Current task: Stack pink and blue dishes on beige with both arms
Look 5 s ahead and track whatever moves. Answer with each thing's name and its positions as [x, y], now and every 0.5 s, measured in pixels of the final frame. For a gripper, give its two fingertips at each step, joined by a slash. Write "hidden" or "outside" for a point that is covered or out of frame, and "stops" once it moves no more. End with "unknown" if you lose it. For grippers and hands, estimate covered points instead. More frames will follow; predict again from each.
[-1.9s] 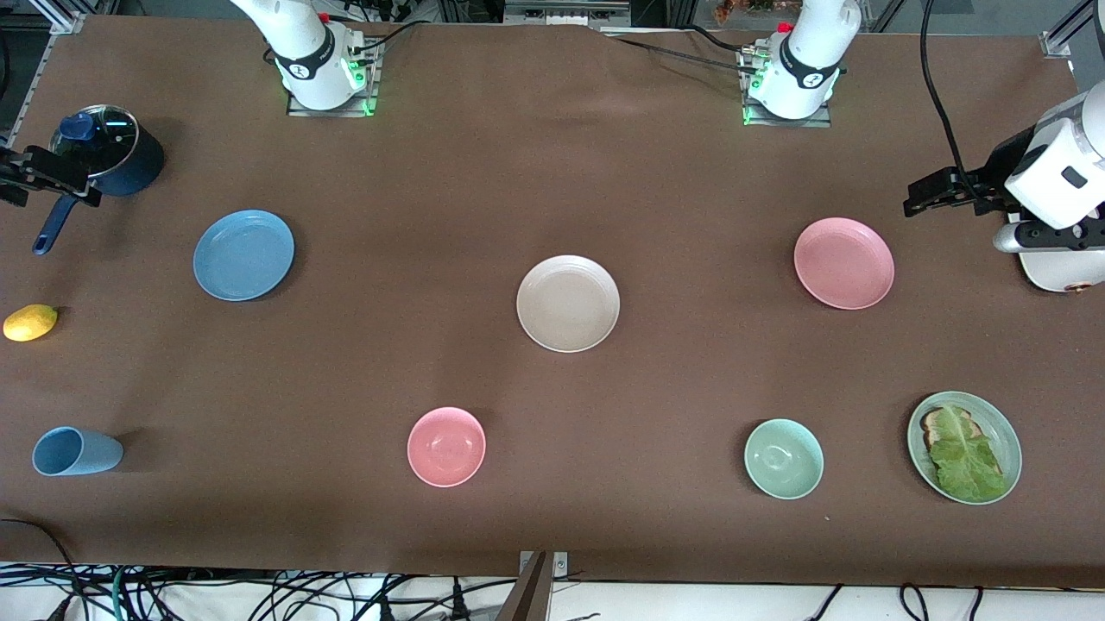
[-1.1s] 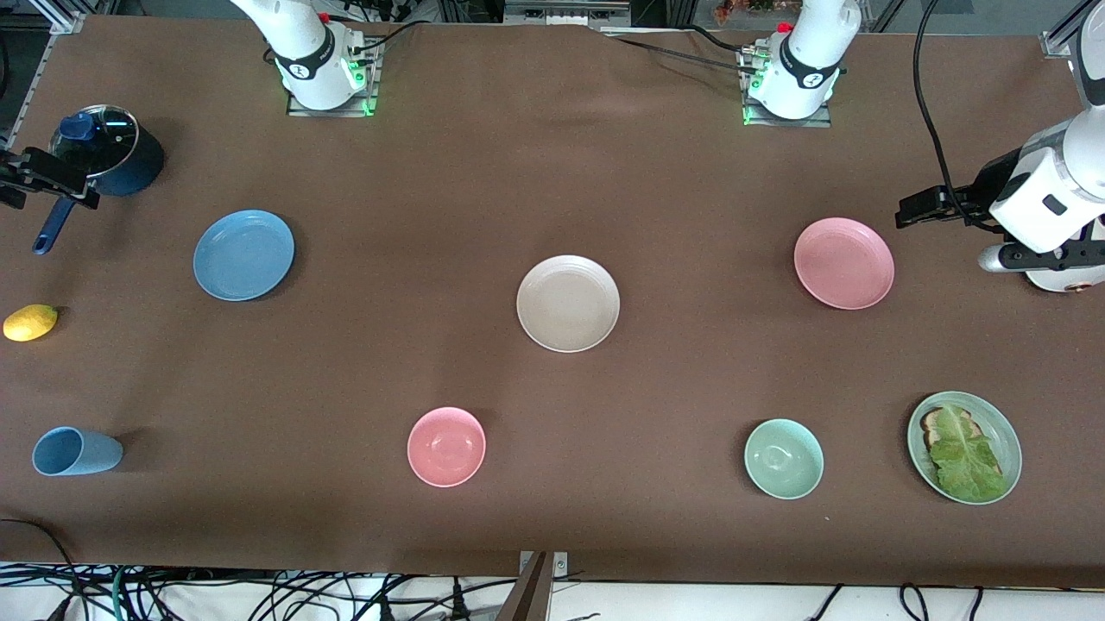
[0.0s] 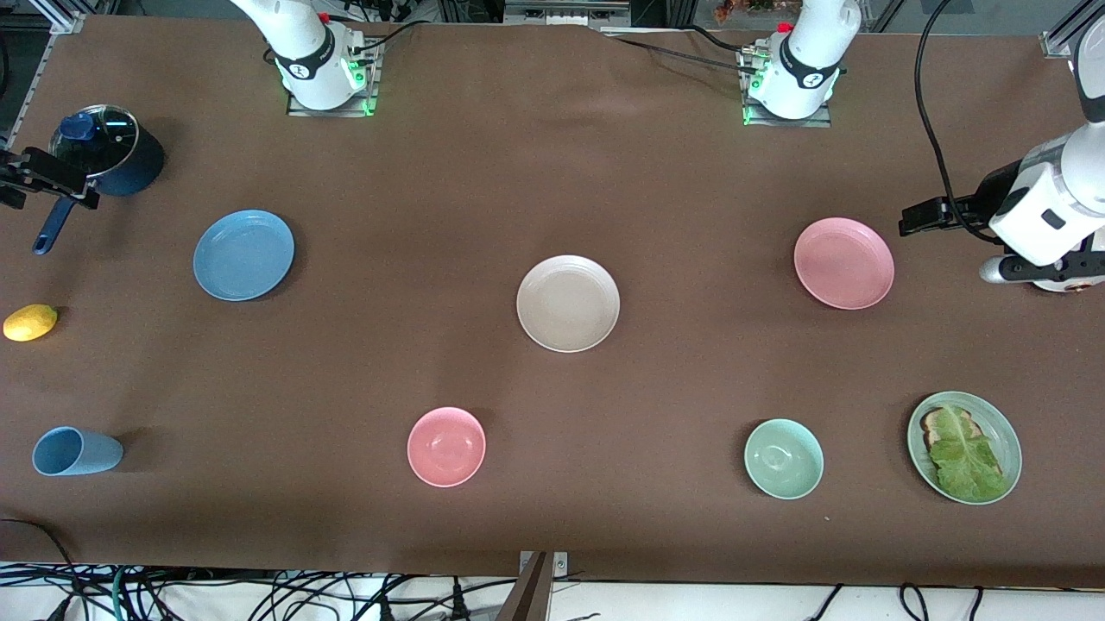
robot's left gripper: [904, 228]/[967, 224] [952, 245]/[1009, 246] [958, 258]/[1004, 266] [932, 259]/[966, 270] [901, 259]/[932, 271] [893, 255]/[921, 268] [886, 261]/[913, 273] [881, 264]/[908, 276] [884, 270]/[895, 274] [890, 276]/[891, 277] [911, 289]/[912, 290]

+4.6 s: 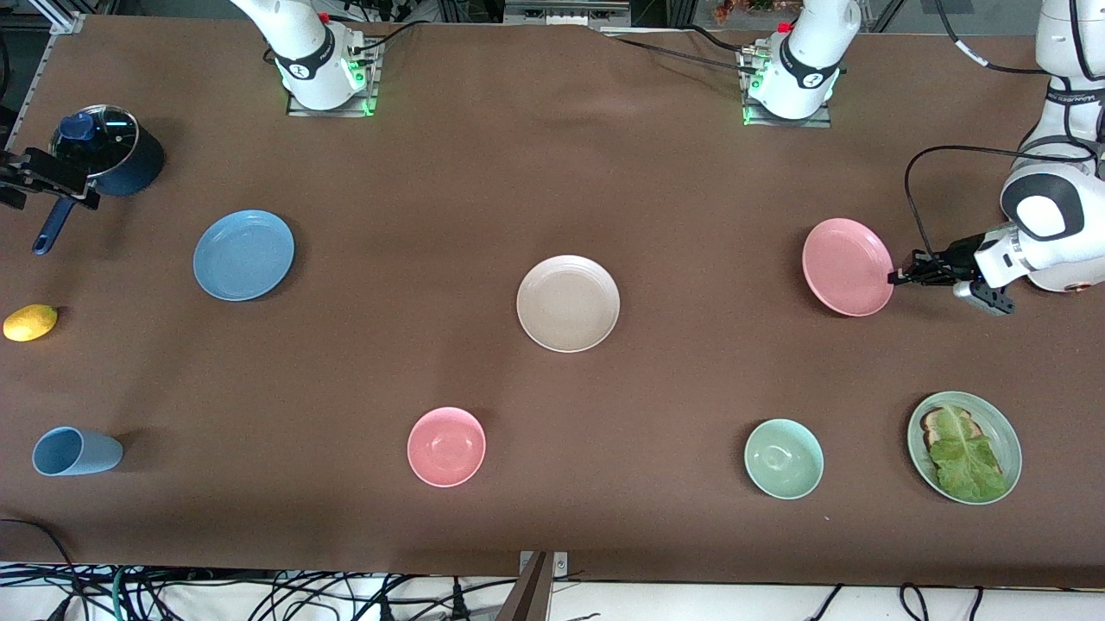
pink plate: [848, 267] [829, 273] [807, 278] [742, 276] [676, 275] [619, 275] [595, 277] [570, 279] [567, 286] [567, 294] [568, 302]
robot's left gripper: [891, 280]/[892, 280] [907, 291]/[908, 292] [860, 288]/[862, 289] [796, 277]/[797, 277] [714, 269]/[716, 269] [666, 263]/[667, 262] [632, 258]/[634, 258] [613, 259]/[615, 258] [610, 269]/[611, 269] [603, 279]/[624, 271] [641, 284]/[672, 275]
robot's right gripper: [26, 202]/[94, 203] [26, 202]/[94, 203] [25, 202]/[93, 203] [25, 202]/[93, 203] [25, 202]/[93, 203] [26, 202]/[94, 203] [27, 203]/[94, 204] [27, 203]/[94, 204] [31, 206]/[98, 207] [46, 217]/[110, 219] [53, 232]/[110, 237]

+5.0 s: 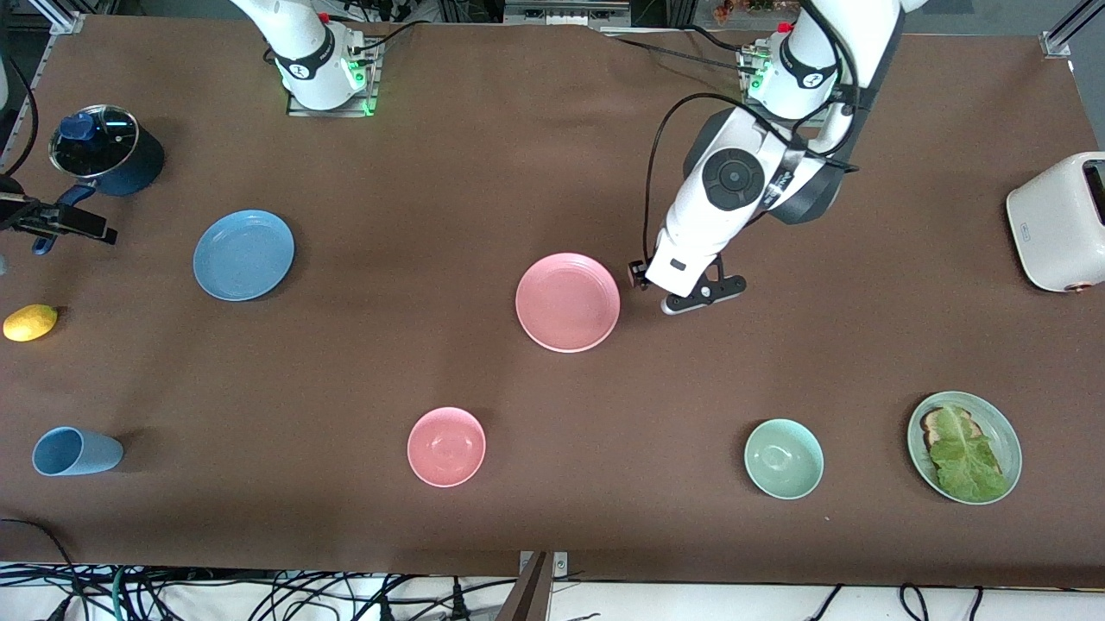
blue plate: [243, 255] [243, 255] [243, 255] [243, 255] [243, 255] [244, 257] [247, 263] [235, 273] [308, 277] [397, 280] [486, 283]
robot's left gripper: [641, 284]/[672, 275] [714, 294]/[754, 289] [807, 298]/[856, 298] [896, 286]/[953, 288] [944, 262]/[1009, 263] [937, 258]/[1001, 259] [925, 259]/[989, 260] stops
robot's right gripper: [53, 232]/[110, 237] [104, 250]/[154, 252] [137, 252]/[183, 252] [169, 264]/[208, 262] [174, 264]/[208, 261] [193, 265]/[208, 263] [201, 265]/[203, 265] [188, 275]/[190, 275] [217, 290]/[219, 289] [327, 287]/[329, 287] [428, 276]/[431, 276]

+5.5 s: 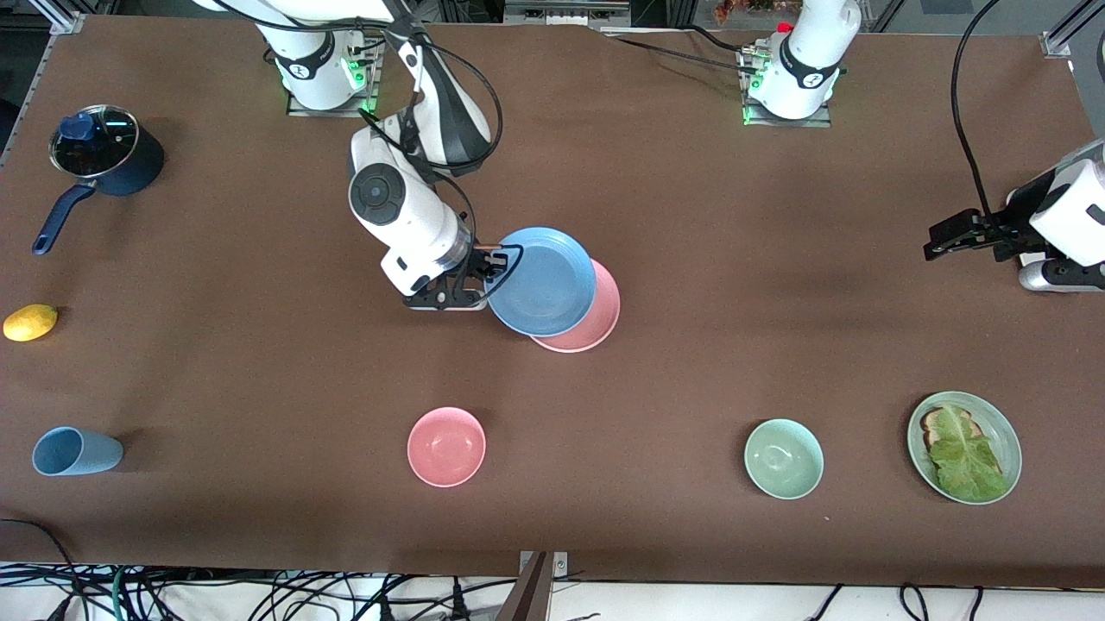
blue plate: [540, 281] [551, 287] [562, 292] [570, 295] stops
robot's right gripper: [485, 279]/[487, 279] [514, 287]/[516, 287] [517, 293]/[519, 293] [517, 295]/[519, 295] [517, 297]/[520, 297] [512, 298]/[527, 297] [485, 301]/[532, 297] [377, 285]/[433, 279] [249, 254]/[313, 246] [153, 211]/[224, 208] [103, 199]/[173, 204]

